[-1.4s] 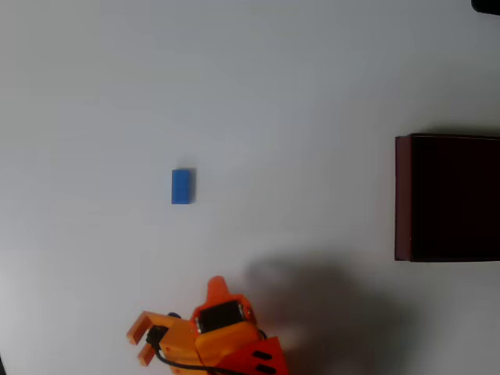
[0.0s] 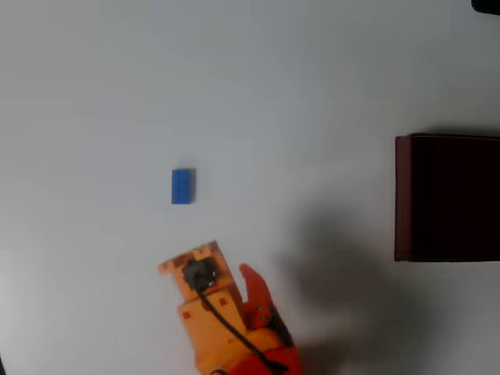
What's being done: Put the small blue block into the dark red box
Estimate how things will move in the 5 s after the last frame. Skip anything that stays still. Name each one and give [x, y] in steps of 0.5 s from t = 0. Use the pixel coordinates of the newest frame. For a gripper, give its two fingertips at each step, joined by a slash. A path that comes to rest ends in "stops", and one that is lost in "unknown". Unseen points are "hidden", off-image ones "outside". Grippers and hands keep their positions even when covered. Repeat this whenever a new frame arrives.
orange robot gripper: [242, 265]/[233, 275] [233, 273]/[208, 273] [220, 248]/[190, 246] [209, 227]/[177, 223] [202, 211]/[172, 207] [196, 199]/[169, 196] [191, 189]/[169, 188] [186, 179]/[168, 180] [278, 205]/[260, 206] [371, 230]/[352, 232] [455, 218]/[435, 219]

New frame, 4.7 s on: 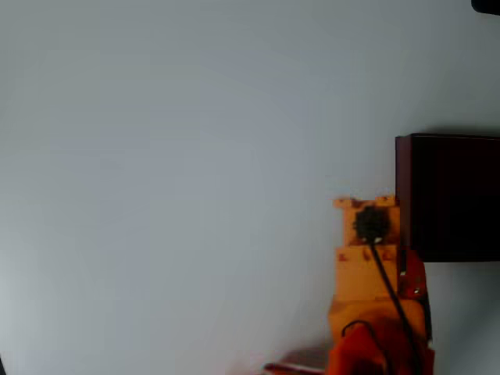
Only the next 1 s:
orange robot gripper: [408, 241]/[388, 242] [486, 202]/[466, 203] [466, 213]/[441, 218]

